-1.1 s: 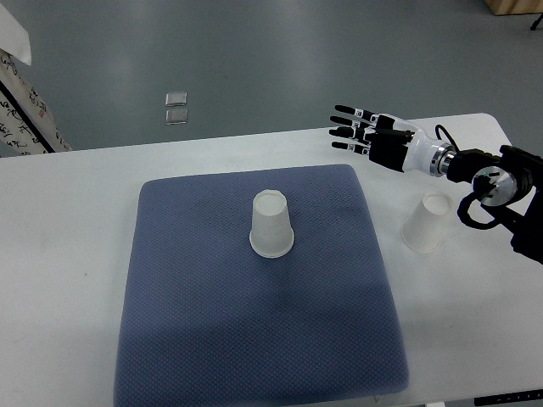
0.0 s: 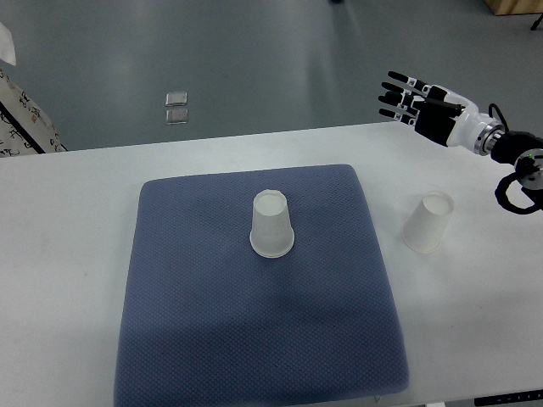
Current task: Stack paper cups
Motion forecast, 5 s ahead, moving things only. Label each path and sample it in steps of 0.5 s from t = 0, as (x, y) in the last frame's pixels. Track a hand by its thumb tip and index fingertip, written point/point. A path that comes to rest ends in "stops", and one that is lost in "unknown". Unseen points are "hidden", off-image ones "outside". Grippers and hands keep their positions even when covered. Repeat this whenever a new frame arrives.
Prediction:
white paper cup: (427, 222) (427, 222) (427, 222) (427, 222) (427, 221) (428, 220) (428, 221) (428, 221) (424, 211) (385, 180) (322, 181)
five-fingered robot hand: (405, 100)/(389, 74) (423, 140)/(400, 106) (441, 180)/(411, 139) (450, 207)/(413, 162) (445, 214)/(404, 170) (445, 224)/(402, 182) (445, 229)/(406, 193) (443, 229)/(411, 202) (435, 218)/(409, 196) (397, 186)/(370, 166) (336, 185)/(305, 170)

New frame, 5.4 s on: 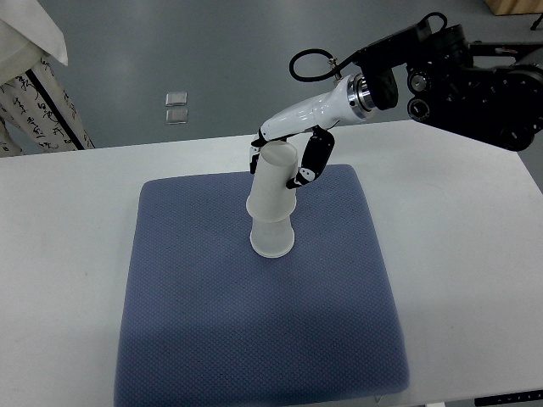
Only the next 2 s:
white paper cup: (272, 182) (272, 192) (271, 220) stops
five-fingered robot hand: (287, 185)/(252, 172) (288, 196)/(252, 181) (297, 200)/(236, 168) (275, 147)/(242, 89) (328, 109)/(310, 78)

